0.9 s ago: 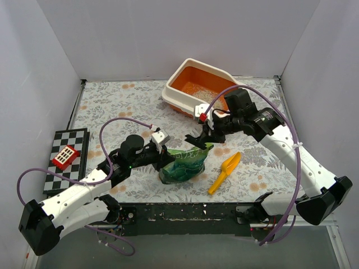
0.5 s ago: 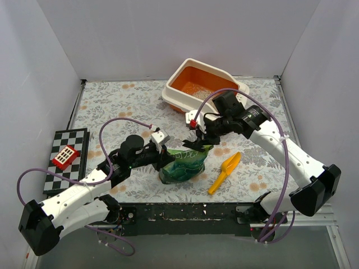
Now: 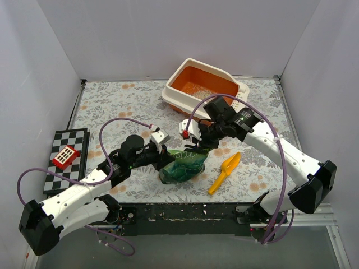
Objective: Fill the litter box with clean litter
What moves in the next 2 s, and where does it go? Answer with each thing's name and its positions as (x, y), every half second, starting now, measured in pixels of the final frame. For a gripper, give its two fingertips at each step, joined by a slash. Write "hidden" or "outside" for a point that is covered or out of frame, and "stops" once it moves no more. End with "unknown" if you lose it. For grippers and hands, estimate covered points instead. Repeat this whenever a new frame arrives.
robot's left gripper: (174, 157)/(175, 158) (174, 157)/(175, 158) (174, 157)/(175, 158) (173, 156)/(174, 158) (168, 151)/(176, 161)
robot's right gripper: (198, 147)/(198, 147) (201, 148)/(201, 148) (202, 150)/(202, 150) (203, 160)/(200, 141) (201, 146)/(209, 125)

